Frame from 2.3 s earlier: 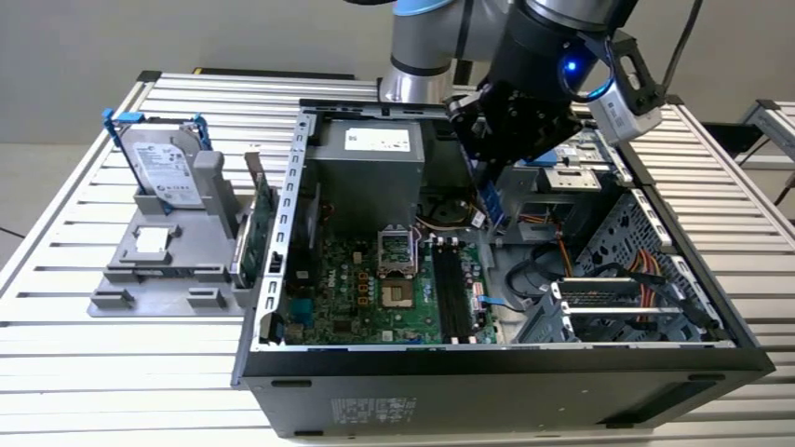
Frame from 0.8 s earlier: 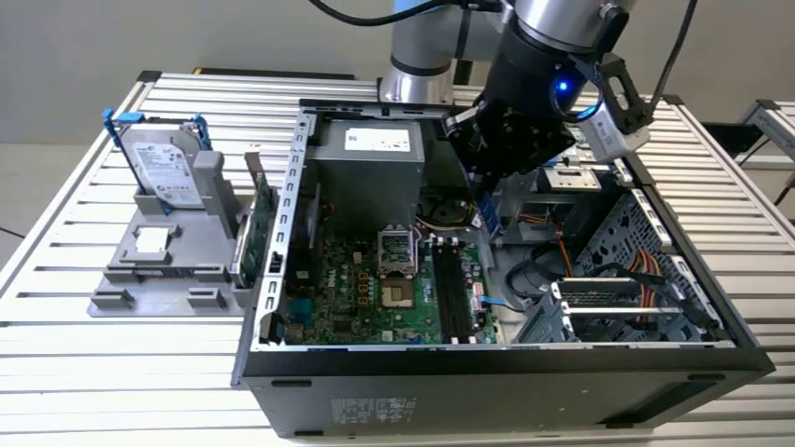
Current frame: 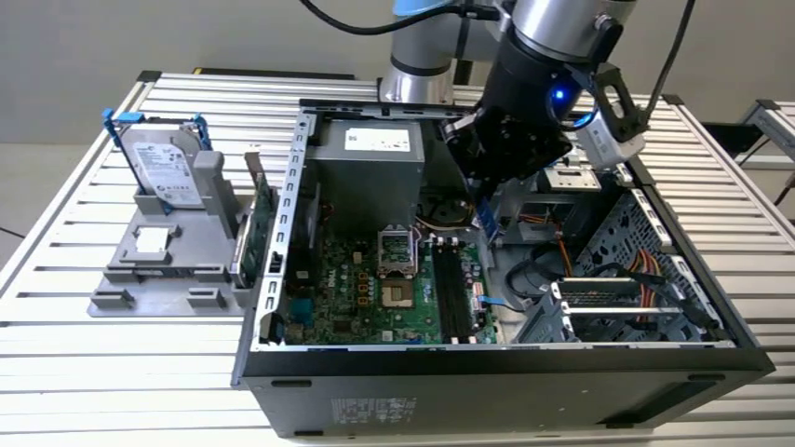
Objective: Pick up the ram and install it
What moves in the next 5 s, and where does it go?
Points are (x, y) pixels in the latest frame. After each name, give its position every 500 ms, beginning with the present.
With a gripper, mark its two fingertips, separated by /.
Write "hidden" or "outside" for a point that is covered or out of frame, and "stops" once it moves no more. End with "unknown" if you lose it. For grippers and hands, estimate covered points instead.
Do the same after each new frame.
RAM stick: (481, 212) (481, 215) (481, 217) (481, 219) (481, 222) (481, 226) (482, 228) (484, 231) (486, 233) (486, 237) (485, 240)
gripper: (478, 198)/(478, 198) (477, 201)/(477, 201) (477, 202)/(477, 202) (477, 204)/(477, 204) (479, 206)/(479, 206) (479, 210)/(479, 210) (480, 214)/(480, 214) (481, 221)/(481, 221) (486, 225)/(486, 225) (486, 229)/(486, 229) (484, 233)/(484, 233)

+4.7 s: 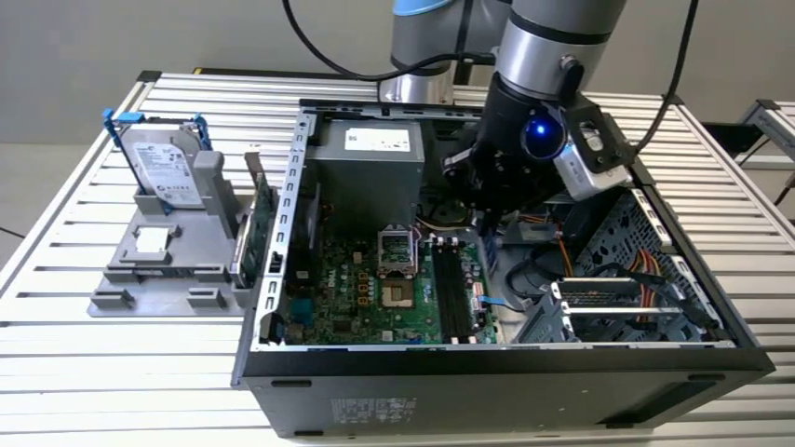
RAM stick: (486, 238) (485, 241) (484, 243) (483, 245) (481, 249) (480, 252) (479, 255) (479, 257) (479, 262) (478, 267) (477, 271)
gripper: (486, 230)/(486, 230) (484, 234)/(484, 234) (484, 234)/(484, 234) (483, 237)/(483, 237) (481, 240)/(481, 240) (480, 244)/(480, 244) (479, 246)/(479, 246) (480, 248)/(480, 248) (479, 253)/(479, 253) (478, 258)/(478, 258) (476, 262)/(476, 262)

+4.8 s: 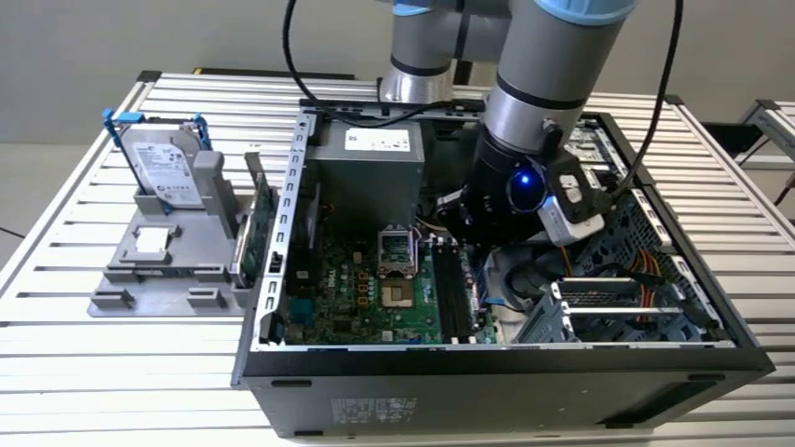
RAM stick: (477, 269) (476, 273) (475, 276) (475, 279) (474, 281) (473, 284) stops
gripper: (477, 261)/(477, 261) (475, 264)/(475, 264) (474, 266)/(474, 266) (474, 269)/(474, 269) (473, 272)/(473, 272) (472, 273)/(472, 273) (473, 275)/(473, 275) stops

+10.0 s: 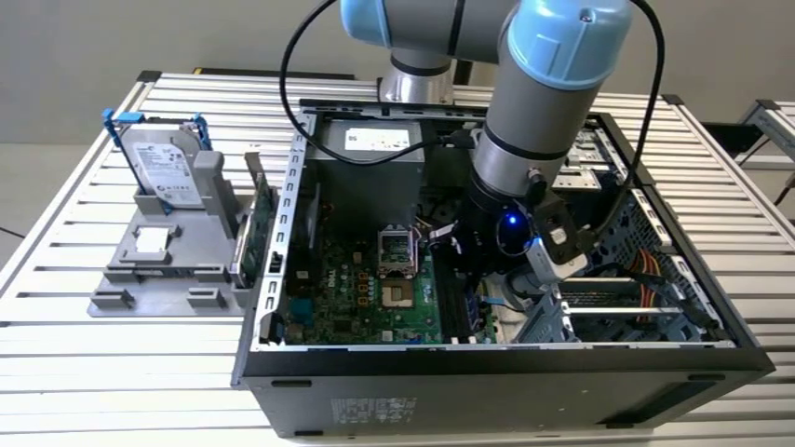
gripper: (468, 287)/(468, 287) (467, 287)/(467, 287) (466, 288)/(466, 288) (466, 289)/(466, 289) (466, 289)/(466, 289) (502, 283)/(434, 281) (503, 280)/(435, 278) (507, 272)/(437, 270) (477, 274)/(466, 274) stops

